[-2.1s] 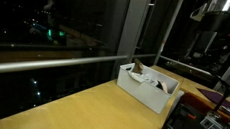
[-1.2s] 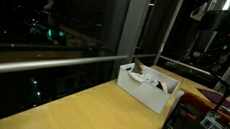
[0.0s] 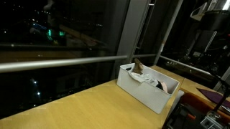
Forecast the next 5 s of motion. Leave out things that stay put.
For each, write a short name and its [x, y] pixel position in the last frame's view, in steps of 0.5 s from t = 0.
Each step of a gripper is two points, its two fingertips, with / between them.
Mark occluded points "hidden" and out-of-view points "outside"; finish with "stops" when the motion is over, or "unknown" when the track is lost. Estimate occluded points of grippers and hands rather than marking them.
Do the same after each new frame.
gripper: [192, 63]/[192, 63] [192, 63]/[192, 63] [192, 63]/[192, 63] [192, 63]/[192, 63] [192, 63]/[192, 63] [192, 63]/[192, 63] [187, 57]/[185, 57] [167, 57]/[164, 60] [154, 66]/[151, 70] [148, 76]/[145, 79] [145, 85]/[142, 89]

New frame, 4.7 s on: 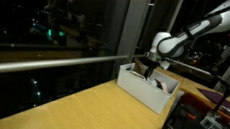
white towel: [144, 79] [144, 80] [145, 81] [145, 67] [145, 51] [135, 40] [114, 41] [109, 69] [112, 88] [107, 106] [105, 110]
navy blue garment: [155, 85] [154, 85] [153, 85] [151, 77] [150, 68] [141, 64] [122, 70] [118, 94] [122, 108] [124, 114] [124, 115]
gripper: [147, 79]/[144, 83] [144, 87]/[141, 90] [143, 87]/[142, 88] [146, 79]/[145, 79] [149, 59]/[149, 59] [145, 38]/[145, 38] [120, 48]/[120, 48] [116, 77]/[116, 77] [120, 87]/[119, 88] [127, 80]/[120, 83] [142, 71]/[135, 73]

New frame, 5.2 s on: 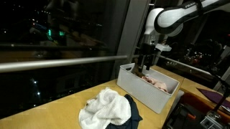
pink garment: hidden hidden hidden [147, 85] [147, 84] [147, 82] [149, 74] [136, 63] [121, 50] [108, 52] [94, 56]
peach garment: [156, 85] [156, 85] [156, 86] [156, 87] [156, 87] [156, 86] [163, 79] [156, 69] [148, 59] [136, 61] [123, 65]
lavender checkered garment: hidden hidden hidden hidden hidden hidden [155, 87] [141, 82] [125, 76] [107, 83] [88, 91]
gripper: [147, 70]/[141, 72] [155, 75]/[150, 78] [154, 88]/[150, 92] [152, 94]/[148, 98] [150, 95]/[148, 96] [149, 92]/[149, 92] [152, 77]/[152, 77] [152, 54]/[152, 54] [133, 44]/[133, 44] [109, 50]/[109, 50] [96, 50]/[96, 50]

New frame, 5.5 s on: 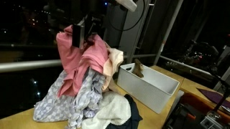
pink garment: [81, 59] [87, 71] [92, 86] [89, 101] [87, 102] stops
peach garment: [111, 69] [116, 78] [117, 94] [119, 94] [118, 93] stops
lavender checkered garment: [70, 99] [73, 104] [71, 111] [69, 114] stops
gripper: [92, 54]/[92, 54] [97, 65]/[97, 65] [101, 79]/[101, 79] [105, 87]/[102, 89] [116, 74]/[108, 78] [129, 66]/[121, 68] [139, 64]/[133, 67] [145, 64]/[139, 67] [148, 65]/[142, 69] [146, 63]/[140, 68] [144, 63]/[139, 68]

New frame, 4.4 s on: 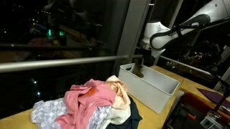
brown plush toy: [138, 70] [138, 70] [138, 70] [138, 70] [138, 70] [137, 69] [135, 68] [136, 66] [141, 64] [132, 66] [127, 70]
gripper: [147, 63]/[141, 68] [144, 63]/[139, 68] [144, 64]/[139, 68] [144, 64]/[139, 69] [142, 67]/[140, 69] [140, 68]/[140, 68] [137, 66]/[137, 66] [140, 63]/[140, 63] [147, 57]/[146, 57] [140, 54]/[140, 55] [134, 57]/[134, 57]

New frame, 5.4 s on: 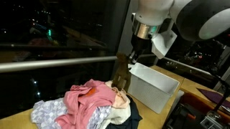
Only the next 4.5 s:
brown plush toy: [123, 73] [123, 75] [121, 76] [117, 80] [116, 81] stops
gripper: [133, 62]/[133, 62] [133, 64]/[133, 65] [133, 66]/[132, 67] [136, 66]/[129, 73] [138, 66]/[128, 77] [138, 66]/[128, 77] [138, 66]/[128, 77] [138, 66]/[128, 77] [146, 62]/[137, 72] [152, 61]/[144, 67]

